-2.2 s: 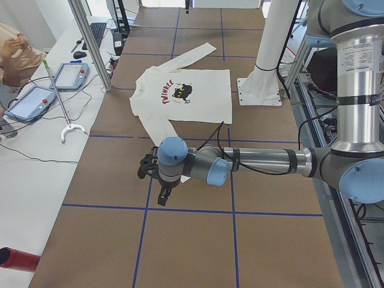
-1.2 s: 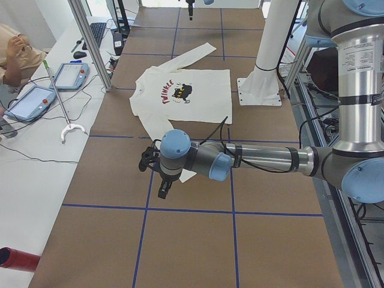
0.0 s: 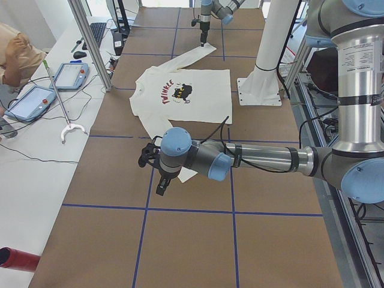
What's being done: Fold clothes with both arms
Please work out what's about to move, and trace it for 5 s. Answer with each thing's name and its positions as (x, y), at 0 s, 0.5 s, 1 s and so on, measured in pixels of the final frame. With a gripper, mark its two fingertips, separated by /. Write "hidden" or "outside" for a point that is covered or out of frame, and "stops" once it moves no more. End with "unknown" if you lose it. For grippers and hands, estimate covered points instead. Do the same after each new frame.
robot's left gripper: (162, 190)/(171, 171) (162, 190)/(171, 171) (162, 189)/(171, 170) (162, 188)/(171, 169) (162, 189)/(171, 169) (162, 189)/(171, 170) (162, 188)/(171, 169) (161, 188)/(170, 169) (159, 185)/(169, 167) (164, 181)/(172, 163) (173, 178)/(176, 161)
robot's right gripper: (202, 47)/(204, 44) (206, 46)/(208, 43) (207, 46)/(209, 42) (207, 46)/(209, 43) (207, 45)/(208, 44) (207, 44)/(207, 44) (192, 50)/(192, 50) (173, 71)/(174, 71) (174, 101)/(174, 101) (173, 107)/(177, 104) (169, 75)/(176, 72)

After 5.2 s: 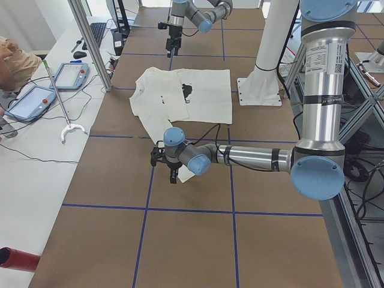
robot's left gripper: (174, 181)/(177, 166) (178, 184)/(180, 172) (181, 184)/(182, 175) (182, 178)/(182, 178) (184, 179)/(184, 178) (182, 186)/(183, 175) (182, 184)/(183, 177) (183, 183)/(183, 179) (183, 181)/(183, 180) (188, 163)/(188, 163) (178, 108)/(178, 107)
robot's right gripper: (169, 59)/(175, 57) (170, 52)/(175, 50) (170, 52)/(175, 50) (170, 51)/(175, 50) (171, 50)/(176, 49) (171, 50)/(176, 48) (171, 49)/(176, 48) (171, 49)/(176, 48) (171, 50)/(177, 48) (172, 47)/(178, 46) (173, 31)/(178, 31)

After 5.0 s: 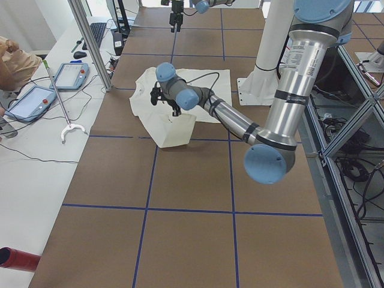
robot's left gripper: (179, 113)/(179, 113) (174, 70)/(174, 70) (175, 63)/(175, 61) (178, 63)/(177, 57) (171, 77)/(170, 67) (169, 89)/(169, 79) (169, 91)/(169, 81) (170, 90)/(169, 80) (170, 90)/(169, 80) (176, 91)/(175, 82) (206, 109)/(203, 101)
robot's right gripper: (173, 33)/(178, 33) (176, 19)/(179, 19) (177, 16)/(180, 16) (177, 17)/(180, 17) (184, 43)/(189, 40) (210, 69)/(215, 65) (226, 74)/(230, 69) (228, 73)/(231, 70) (228, 72)/(230, 70) stops

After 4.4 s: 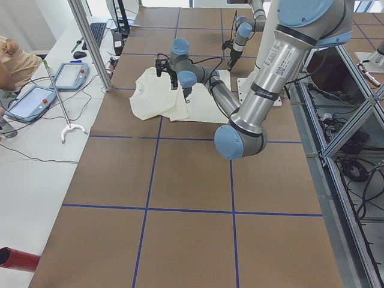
robot's left gripper: (172, 89)/(171, 80) (200, 105)/(198, 96) (221, 121)/(217, 114) (230, 124)/(226, 118) (235, 124)/(231, 118) (234, 126)/(231, 120) (233, 125)/(232, 122) (233, 123)/(233, 123) (236, 116)/(236, 116) (245, 108)/(245, 108) (228, 97)/(228, 97)
robot's right gripper: (229, 71)/(229, 71) (228, 70)/(228, 70) (227, 70)/(227, 70) (227, 70)/(227, 70) (227, 70)/(227, 70) (227, 69)/(227, 69) (227, 69)/(227, 69) (227, 69)/(227, 69) (227, 66)/(227, 66) (234, 59)/(234, 59) (219, 56)/(219, 56)

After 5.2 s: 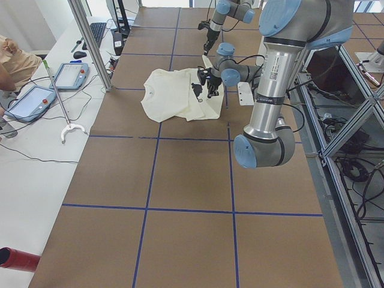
cream long-sleeved shirt: (184, 94) (178, 94) (172, 95) stops
robot's left gripper: (210, 98)/(210, 98) (177, 103)/(177, 103) (158, 111)/(158, 111) (150, 112)/(150, 112) (149, 113)/(149, 109) (148, 106)/(148, 100) (151, 104)/(150, 97) (151, 100)/(151, 93) stops
robot's right gripper: (206, 56)/(206, 56) (177, 58)/(177, 58) (162, 65)/(162, 65) (158, 66)/(158, 66) (157, 66)/(157, 66) (167, 61)/(168, 61) (183, 62)/(187, 60) (192, 69)/(196, 67) (194, 71)/(198, 69) (193, 70)/(197, 69) (192, 70)/(195, 68)

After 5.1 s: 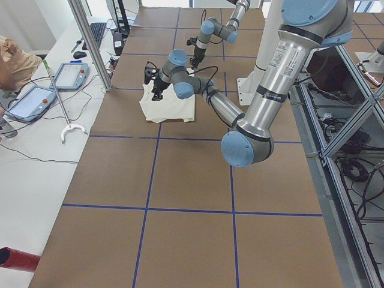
cream long-sleeved shirt: (169, 96) (169, 96) (169, 96) (169, 96) (171, 94) (172, 93) (178, 90) (196, 83) (214, 76) stops
robot's left gripper: (153, 100)/(153, 93) (153, 101)/(153, 94) (153, 102)/(153, 95) (154, 102)/(153, 95) (153, 104)/(153, 97) (153, 104)/(153, 97) (153, 104)/(153, 97) (155, 101)/(155, 94) (166, 98)/(165, 90) (196, 96)/(193, 89) (212, 101)/(208, 96)
robot's right gripper: (192, 70)/(195, 68) (192, 70)/(196, 69) (192, 71)/(196, 69) (193, 71)/(195, 69) (194, 70)/(194, 70) (195, 67)/(195, 67) (204, 59)/(204, 59) (232, 58)/(232, 58) (251, 58)/(252, 57) (222, 54)/(226, 51) (202, 52)/(207, 49)

